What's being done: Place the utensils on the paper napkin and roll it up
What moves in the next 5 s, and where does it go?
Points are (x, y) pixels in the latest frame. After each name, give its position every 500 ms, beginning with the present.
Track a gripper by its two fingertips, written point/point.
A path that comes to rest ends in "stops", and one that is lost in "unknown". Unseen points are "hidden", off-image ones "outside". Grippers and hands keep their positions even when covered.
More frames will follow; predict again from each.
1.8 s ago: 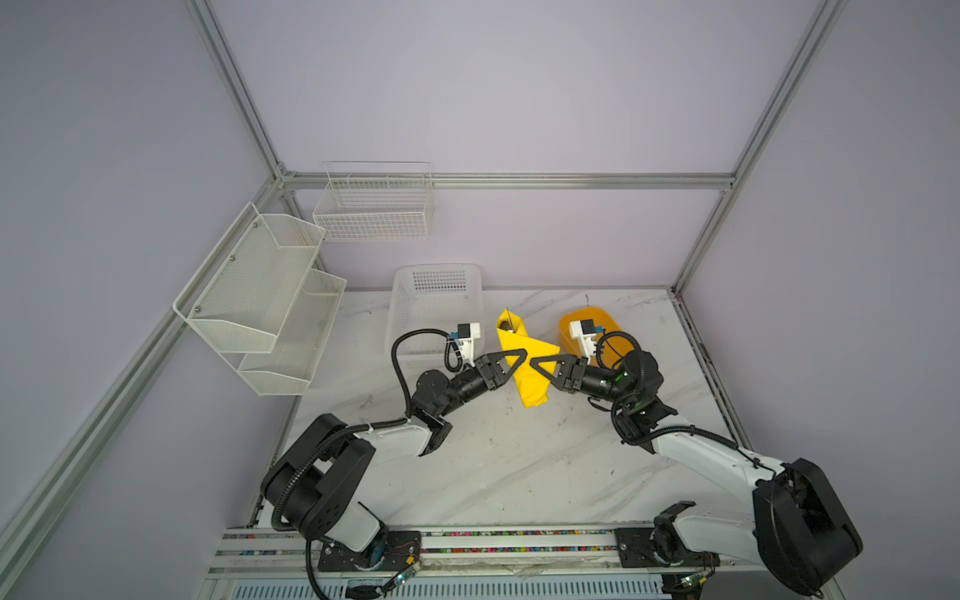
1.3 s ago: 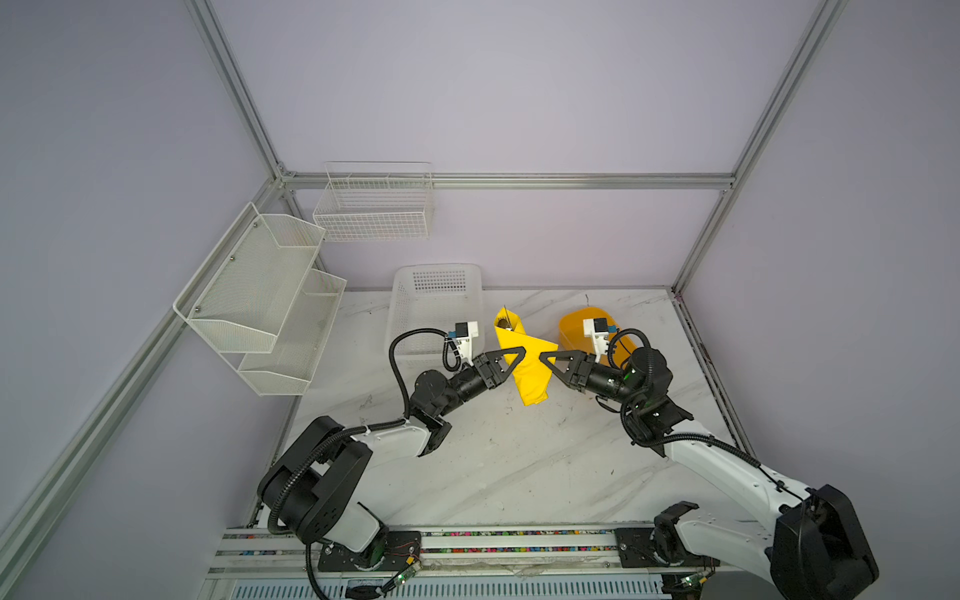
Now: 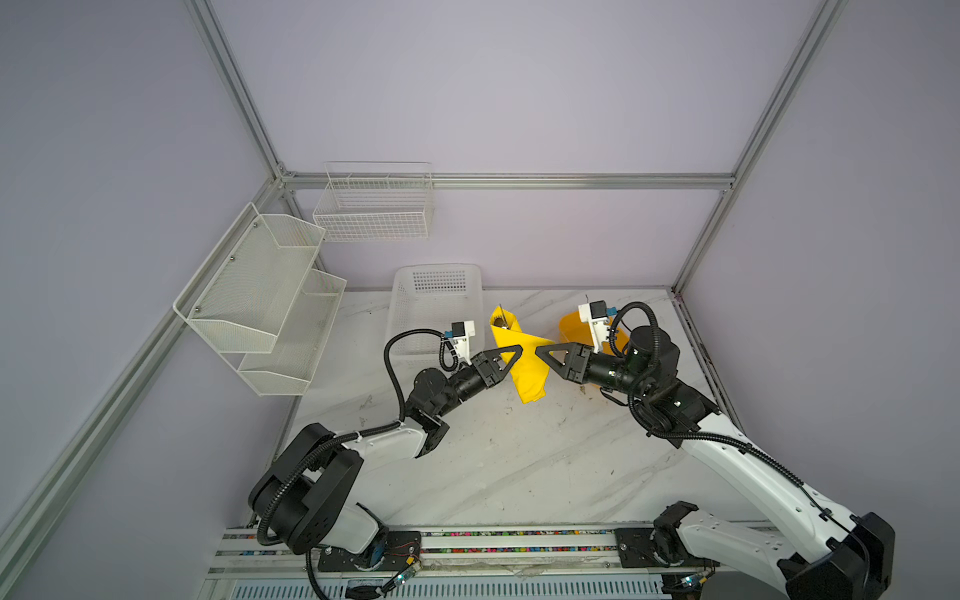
robot's right gripper: (536, 350)/(541, 351) (528, 354)/(535, 354) (524, 359)/(531, 359) (519, 367)/(525, 366) (514, 375)/(519, 374) stops

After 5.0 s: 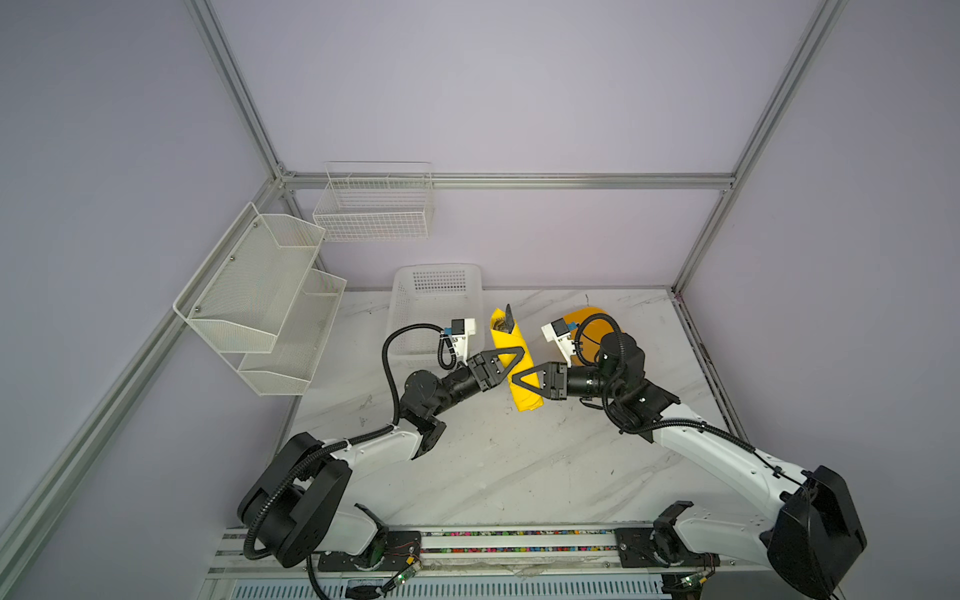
yellow napkin roll with utensils: (516, 360) (518, 360) (518, 360) (518, 361) (519, 361) (519, 361) (519, 361) (518, 359) (512, 358) (490, 349) (473, 343)
robot's left gripper: (523, 352)/(523, 351) (523, 352)/(523, 352) (523, 353)/(523, 353) (523, 354)/(524, 354) (524, 356)/(525, 356) (524, 356)/(524, 356) (524, 355)/(524, 355) (523, 355)/(523, 355) (520, 355)/(521, 355) (497, 344)/(497, 344) (474, 338)/(474, 338)
robot's right gripper: (514, 378)/(515, 378) (515, 377)/(515, 377) (517, 378)/(518, 378) (518, 378)/(519, 378) (519, 378)/(519, 378) (519, 378)/(519, 378) (519, 378)/(519, 378) (521, 375)/(521, 375) (537, 358)/(538, 358) (540, 346)/(544, 348) (527, 353)/(532, 356)

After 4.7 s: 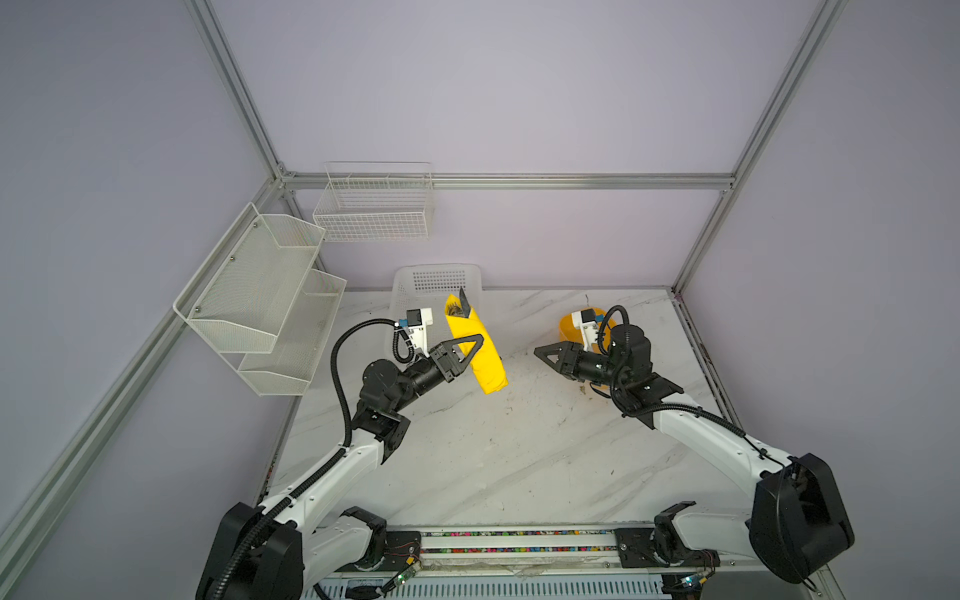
robot's right gripper: (535, 351)/(541, 354) (511, 355)/(515, 355) (497, 373)/(501, 373) (500, 376)/(502, 376) (501, 367)/(504, 366) (496, 369)/(498, 369) (503, 369)/(505, 369) (498, 370)/(502, 369) (499, 389)/(503, 388) (506, 368)/(512, 366) (495, 365)/(502, 363)

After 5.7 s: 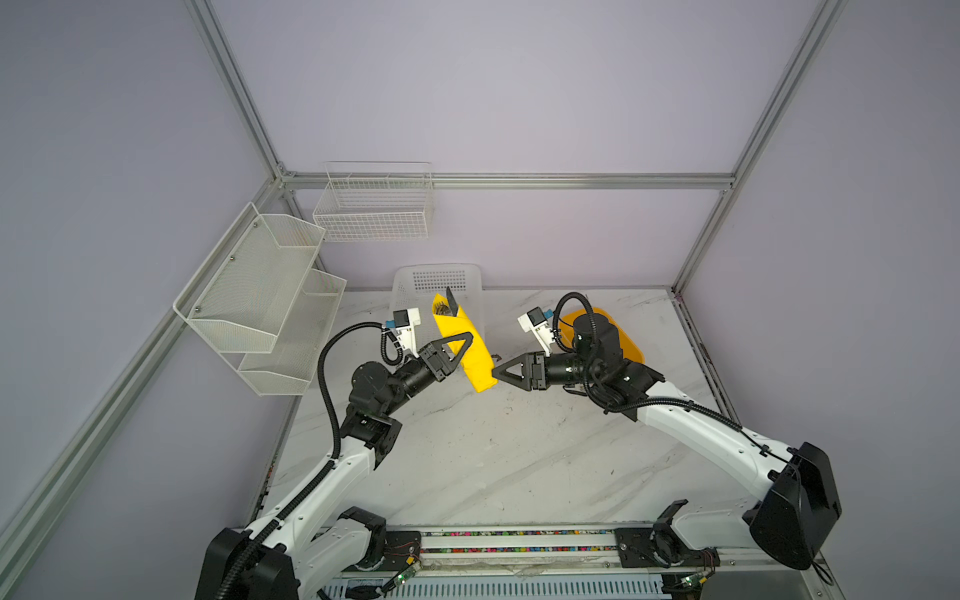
yellow napkin roll with utensils: (463, 342) (465, 342) (466, 342) (464, 344) (460, 346) (447, 346) (450, 363) (455, 366) (466, 366) (480, 361) (492, 365)
white plastic basket: (437, 313) (437, 313) (437, 313) (437, 313) (437, 313) (437, 314) (441, 317) (466, 348) (474, 360) stops
robot's left gripper: (471, 336)/(471, 336) (471, 337)/(471, 337) (471, 337)/(471, 337) (471, 337)/(471, 337) (465, 340)/(466, 340) (452, 340)/(453, 340) (455, 359)/(456, 358) (459, 364)/(460, 363) (471, 364)/(472, 364) (485, 357)/(486, 357) (498, 363)/(499, 362)
robot's right gripper: (493, 373)/(498, 372) (497, 379)/(502, 378) (500, 367)/(505, 366) (495, 370)/(500, 370) (496, 360)/(506, 363) (470, 343)/(482, 348) (472, 345)/(485, 349) (499, 388)/(513, 389) (505, 397)/(521, 397) (521, 362)/(538, 366) (521, 364)/(536, 369)

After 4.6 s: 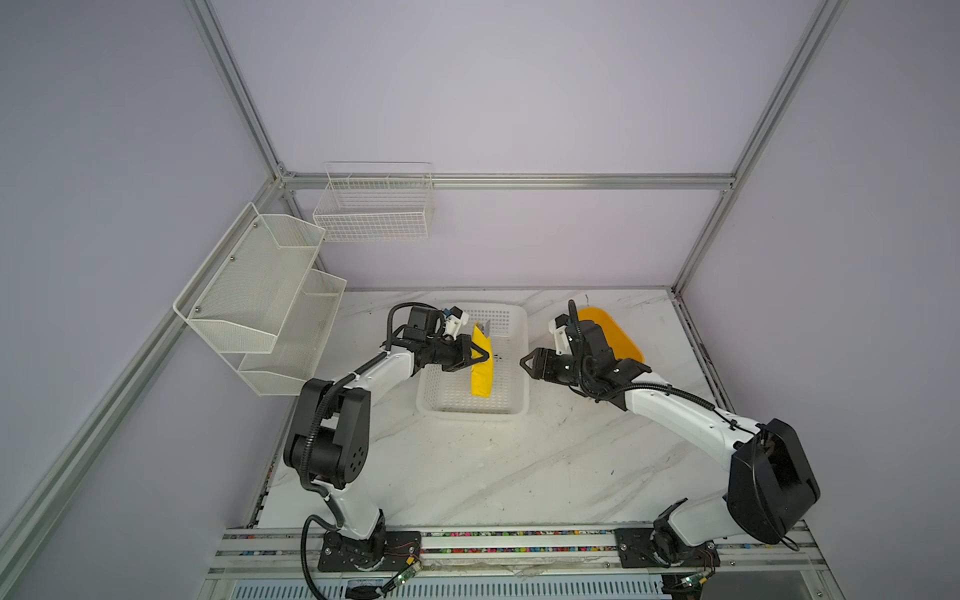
yellow napkin roll with utensils: (482, 360) (493, 366) (498, 374) stops
robot's left gripper: (487, 356)/(488, 356) (499, 365)/(500, 365) (505, 372)/(506, 372) (508, 373)/(509, 372) (507, 374)/(511, 372) (503, 370)/(515, 366) (493, 367)/(513, 362) (482, 364)/(499, 361) (484, 362)/(494, 360) (483, 362)/(491, 360) (478, 336)/(491, 334)
robot's right gripper: (521, 361)/(538, 366) (521, 364)/(536, 369) (521, 365)/(537, 370) (522, 367)/(538, 372) (523, 366)/(539, 371) (523, 365)/(539, 370) (523, 364)/(539, 369) (523, 365)/(539, 370) (520, 368)/(535, 373) (520, 368)/(535, 373) (547, 341)/(564, 346)

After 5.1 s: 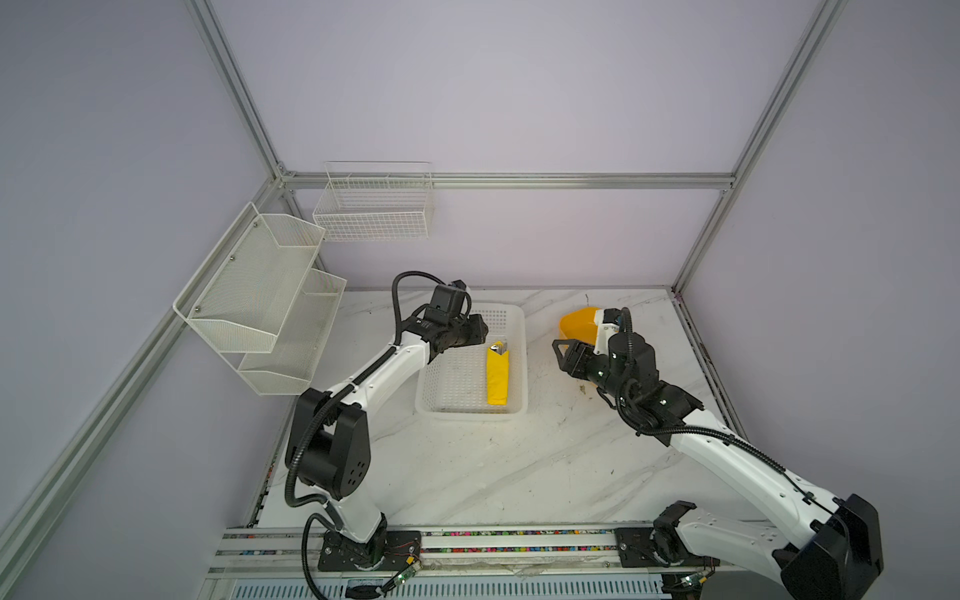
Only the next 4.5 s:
robot's left gripper: (475, 332)/(488, 330) (442, 352)/(464, 350) (363, 378)/(406, 366) (340, 389)/(381, 376) (360, 377)/(399, 374) (358, 369)/(396, 366) (365, 373)/(402, 370) (359, 376)/(396, 370) stops
robot's right gripper: (555, 342)/(573, 347) (577, 341)/(601, 347) (604, 340)/(645, 350) (644, 348)/(684, 364) (621, 357)/(658, 362) (611, 348)/(646, 350) (607, 353)/(641, 355) (612, 342)/(648, 348) stops

